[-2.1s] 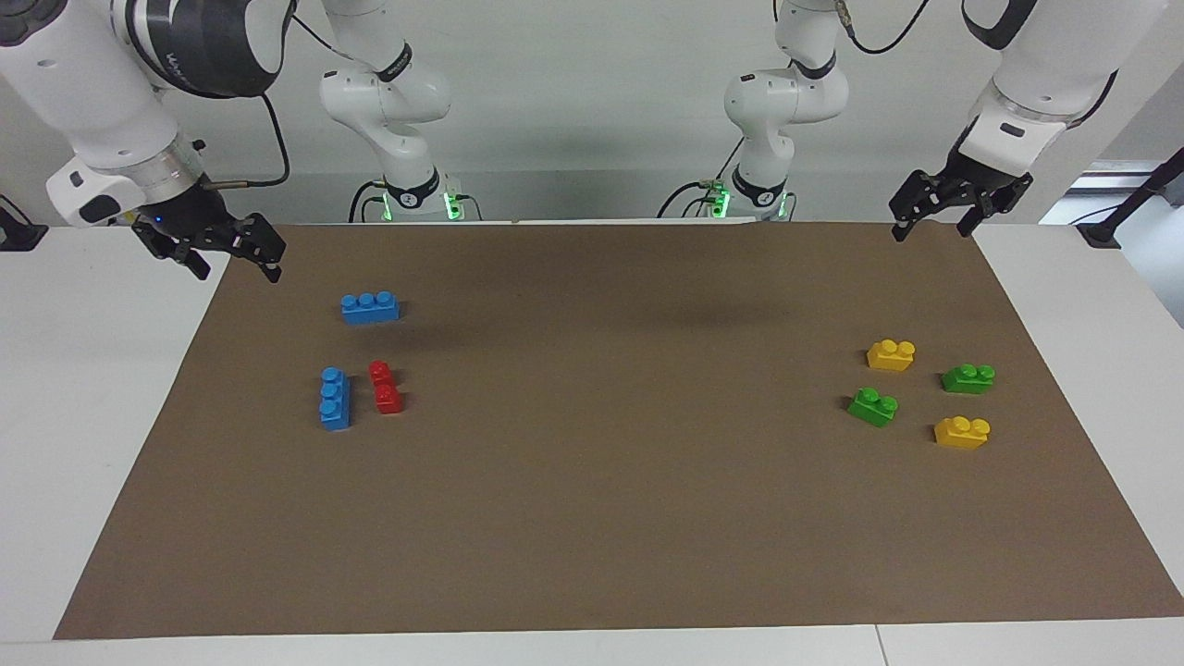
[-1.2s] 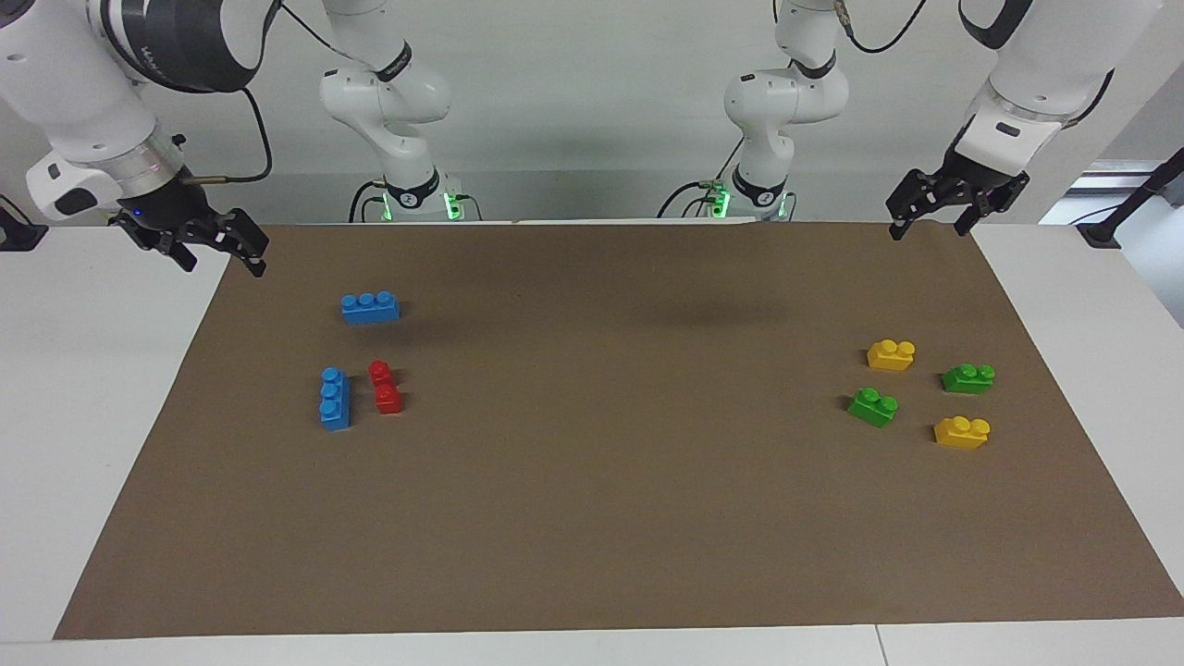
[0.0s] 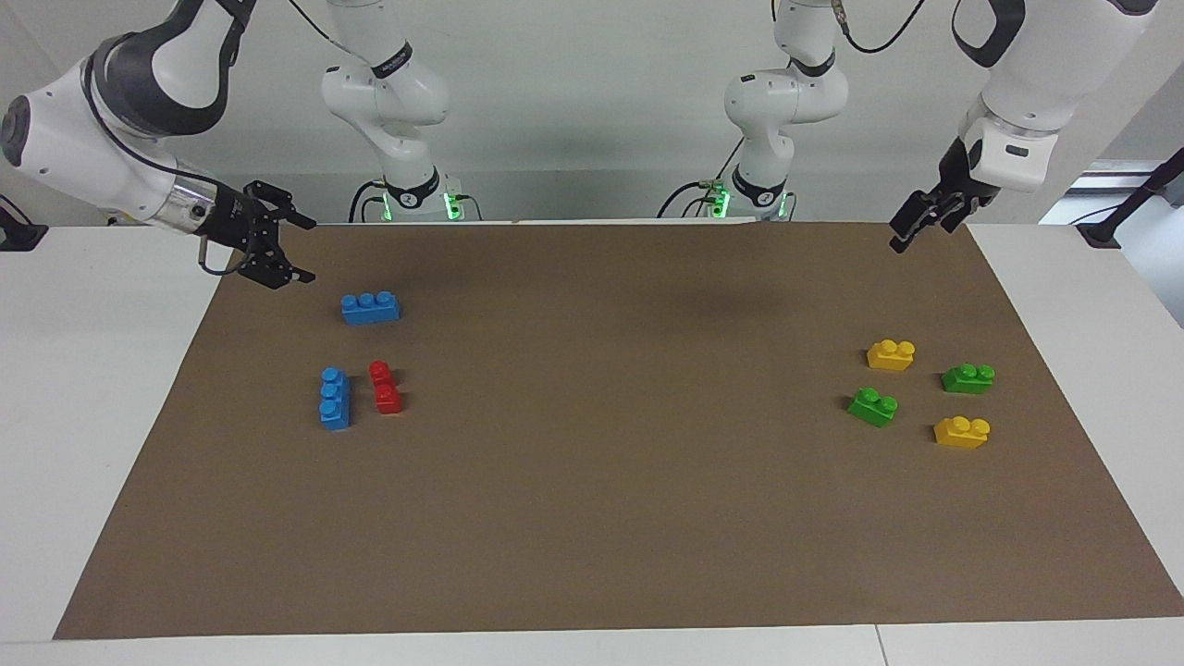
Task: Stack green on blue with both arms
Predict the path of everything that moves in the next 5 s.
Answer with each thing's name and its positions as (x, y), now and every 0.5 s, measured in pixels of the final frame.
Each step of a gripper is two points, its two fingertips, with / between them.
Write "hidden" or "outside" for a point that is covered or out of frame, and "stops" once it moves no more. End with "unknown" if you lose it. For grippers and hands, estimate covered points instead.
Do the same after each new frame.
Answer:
green brick: (873, 407) (873, 407) (873, 407) (873, 407) (873, 407) (873, 407) (873, 407) (872, 407) (869, 408) (870, 402) (850, 377)
robot's left gripper: (901, 246)/(948, 227) (903, 284)/(926, 253) (900, 339)/(910, 301) (899, 389)/(903, 348) (901, 409)/(902, 367) (894, 430)/(894, 388) (888, 434)/(890, 392) (888, 435)/(889, 400) (887, 429)/(887, 413) (887, 429)/(888, 414) (873, 395)/(875, 379)
robot's right gripper: (312, 229)/(312, 278) (330, 246)/(330, 293) (337, 268)/(333, 313) (349, 276)/(348, 318) (354, 278)/(355, 318) (355, 282)/(355, 321) (359, 290)/(356, 329) (362, 298)/(360, 332) (360, 306)/(357, 330) (358, 314)/(357, 328) (357, 319)/(357, 333)

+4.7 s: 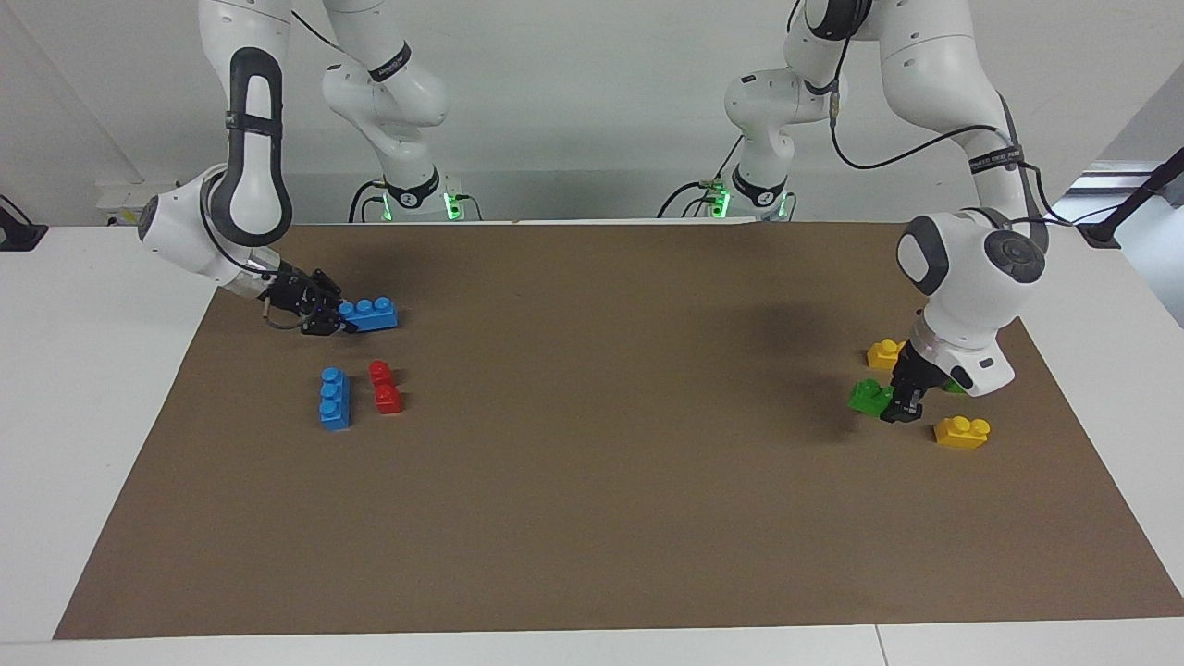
long blue brick: (366, 314) (378, 311) (470, 308) (553, 311) (594, 323) (606, 331) stops
green brick: (871, 398) (836, 364) (796, 334) (747, 319) (677, 307) (639, 303) (627, 305) (616, 304) (618, 309) stops
robot's left gripper: (890, 419)/(891, 403) (854, 385)/(855, 369) (814, 354)/(815, 338) (773, 338)/(771, 321) (693, 324)/(690, 308) (657, 323)/(655, 308) (645, 324)/(643, 310) (630, 322)/(628, 309) stops
robot's right gripper: (357, 317)/(356, 331) (363, 316)/(363, 331) (451, 311)/(454, 327) (543, 313)/(545, 328) (579, 323)/(580, 337) (591, 332)/(592, 345) stops

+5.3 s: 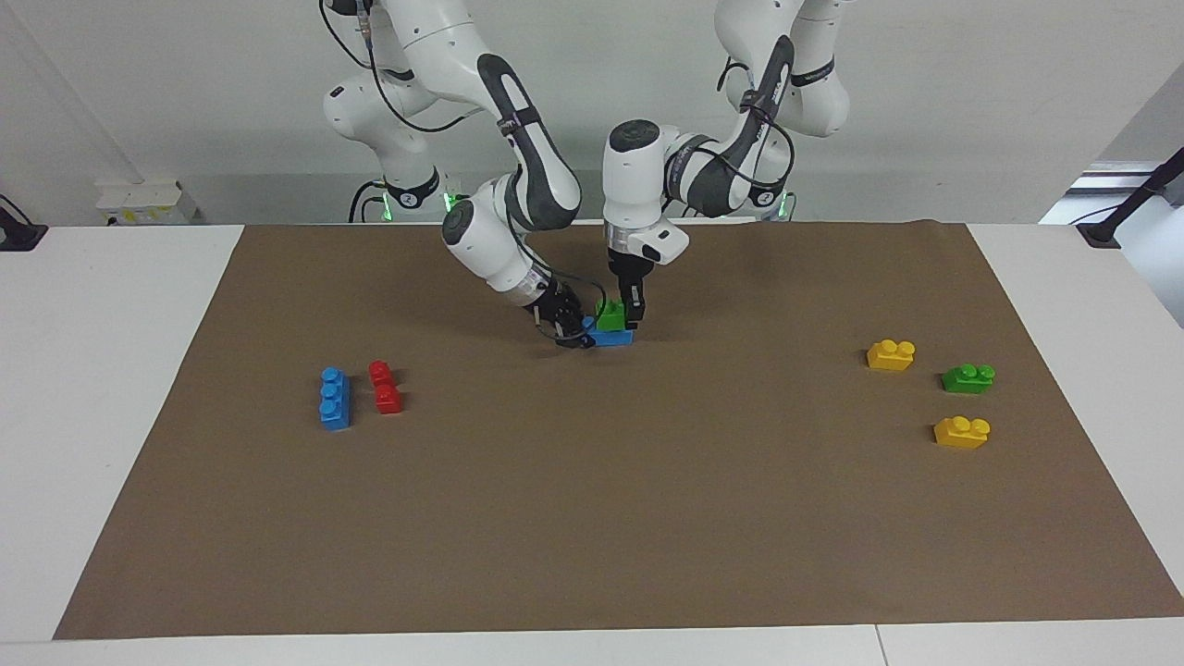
robot's left gripper: (631, 330)/(628, 318) (637, 332)/(633, 320) (633, 328)/(630, 316) (633, 327)/(630, 315) (634, 329)/(631, 317) (637, 334)/(629, 303) (636, 334)/(629, 302) (678, 313)/(668, 277) (739, 315)/(725, 277) (822, 320)/(821, 280) (852, 302)/(881, 272)
robot's right gripper: (591, 332)/(593, 345) (591, 332)/(593, 345) (591, 332)/(593, 345) (591, 332)/(593, 345) (592, 331)/(594, 344) (592, 331)/(594, 344) (590, 331)/(592, 345) (583, 320)/(587, 356) (550, 326)/(553, 364) (405, 311)/(432, 340) (285, 278)/(340, 284)

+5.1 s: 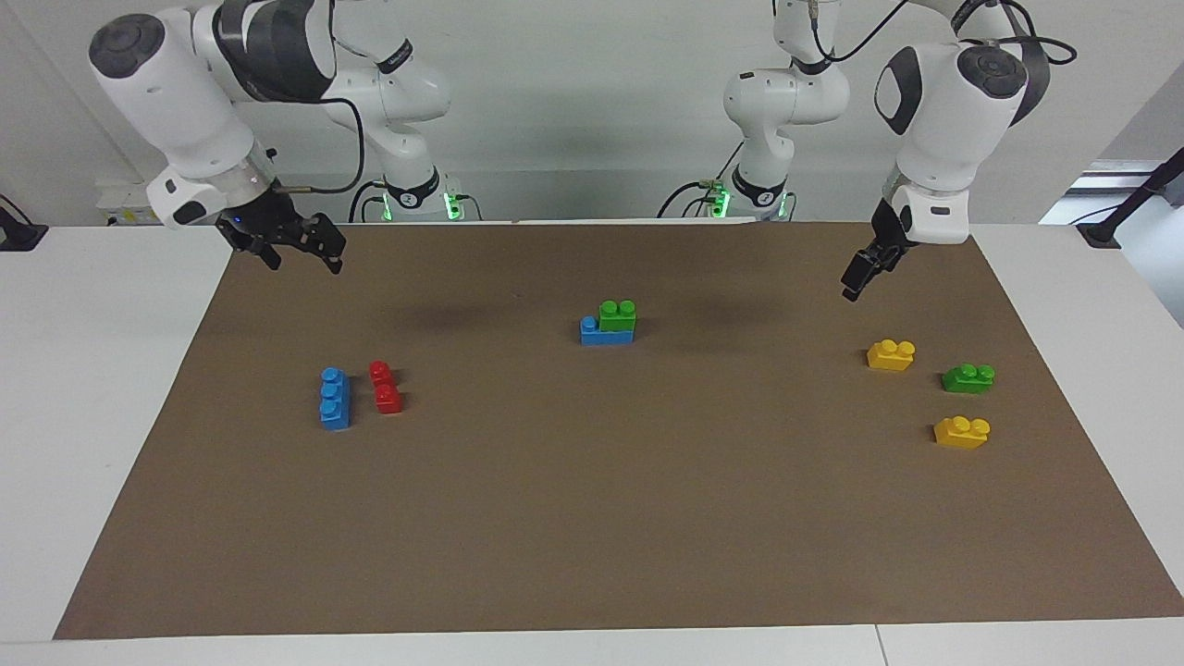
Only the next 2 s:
robot's left gripper: (854, 297)/(886, 269) (858, 273)/(907, 257) (869, 250)/(926, 239) (874, 241)/(937, 239) (877, 249)/(938, 245)
robot's right gripper: (280, 268)/(337, 272) (252, 209)/(318, 208) (248, 225)/(315, 224) (197, 216)/(265, 219) (212, 218)/(279, 220)

